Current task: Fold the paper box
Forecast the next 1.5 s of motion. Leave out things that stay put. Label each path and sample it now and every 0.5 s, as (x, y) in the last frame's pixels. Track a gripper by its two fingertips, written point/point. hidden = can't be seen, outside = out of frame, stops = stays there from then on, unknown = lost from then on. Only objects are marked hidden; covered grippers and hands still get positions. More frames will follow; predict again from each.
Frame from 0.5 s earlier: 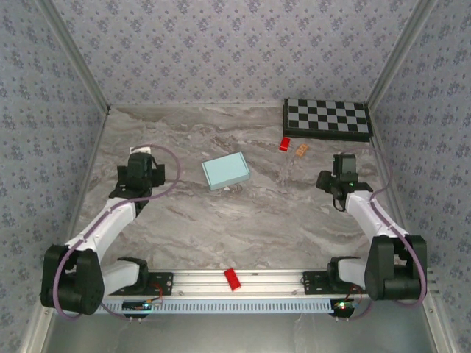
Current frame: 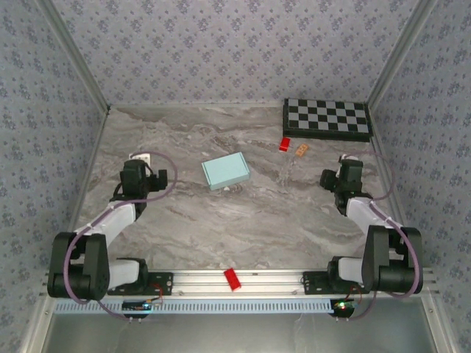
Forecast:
robot's left gripper: (133, 173)/(159, 172) (137, 169)/(162, 169) (142, 172)/(166, 173) (134, 168)/(159, 167)
robot's right gripper: (328, 175)/(343, 179) (322, 169)/(338, 170) (318, 169)/(334, 170) (313, 167)/(337, 167)

